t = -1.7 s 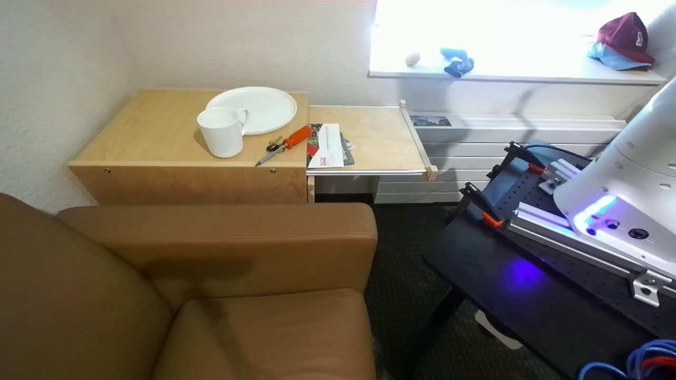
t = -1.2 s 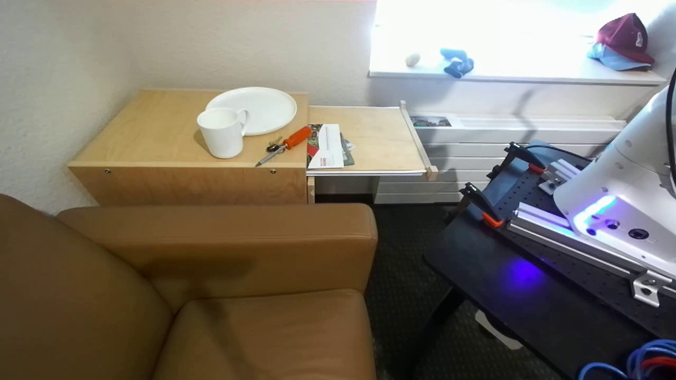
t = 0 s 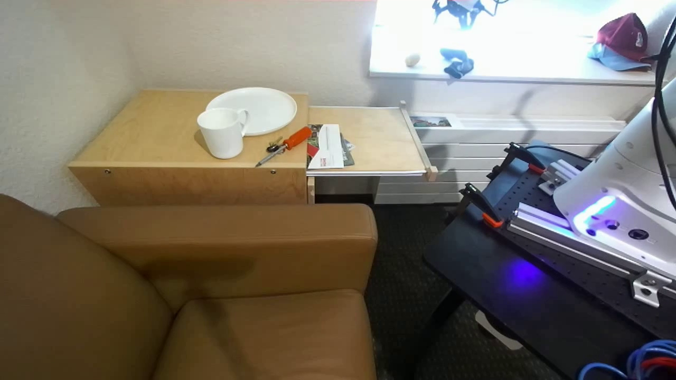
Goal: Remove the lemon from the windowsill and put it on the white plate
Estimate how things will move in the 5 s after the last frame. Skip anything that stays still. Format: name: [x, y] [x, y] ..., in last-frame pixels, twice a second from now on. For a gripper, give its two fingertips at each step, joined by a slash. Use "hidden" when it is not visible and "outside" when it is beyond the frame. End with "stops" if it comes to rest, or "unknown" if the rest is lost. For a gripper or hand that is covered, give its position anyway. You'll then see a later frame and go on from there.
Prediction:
yellow lemon: [413, 59] [413, 59] [413, 59] [413, 59] [413, 59] [413, 59] [414, 59] [417, 56] [427, 45] [431, 44] [399, 77]
gripper: [456, 38]/[435, 24] [434, 37]/[419, 19] [424, 41]/[415, 21] [423, 47]/[413, 29] [427, 53]/[416, 37] [416, 64]/[405, 48] [415, 64]/[407, 52] [423, 65]/[412, 56] [439, 54]/[422, 48] [441, 46]/[423, 38] [414, 86]/[391, 83]

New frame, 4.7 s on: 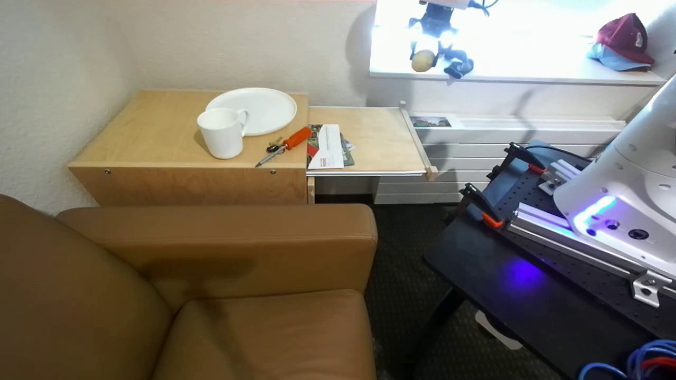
yellow lemon: [424, 60] [379, 90] [364, 90] [302, 69] [296, 70] [278, 78] [271, 87] [268, 96] [265, 105] stops
gripper: [433, 64]/[413, 58] [387, 94]/[362, 89] [377, 95]/[352, 89] [312, 80]/[291, 65] [306, 81]/[286, 66] [284, 90]/[271, 72] [277, 93]/[265, 75] [269, 110]/[259, 92] [268, 115]/[259, 97] [268, 118]/[258, 94] [273, 104]/[264, 84]

